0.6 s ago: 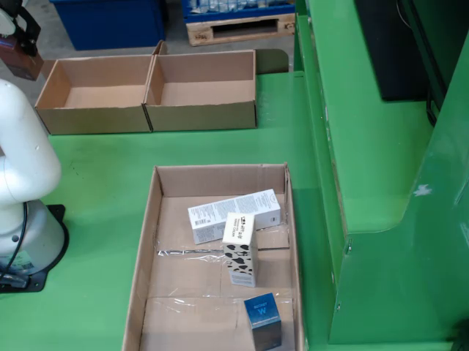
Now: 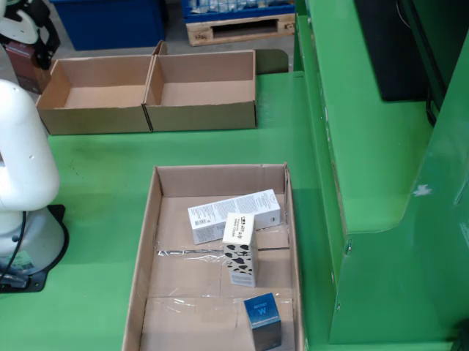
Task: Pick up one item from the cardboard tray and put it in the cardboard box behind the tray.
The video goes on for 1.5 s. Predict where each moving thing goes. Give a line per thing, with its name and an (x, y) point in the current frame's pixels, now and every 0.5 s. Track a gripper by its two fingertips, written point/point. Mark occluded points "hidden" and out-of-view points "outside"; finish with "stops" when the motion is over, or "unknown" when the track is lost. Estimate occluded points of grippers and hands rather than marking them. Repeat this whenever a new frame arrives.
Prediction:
reddish brown carton: (29, 67) (65, 61) (100, 39) (133, 23)
robot's right gripper: (11, 61)/(37, 72) (50, 52)/(75, 62) (85, 30)/(109, 41) (117, 13)/(140, 26)

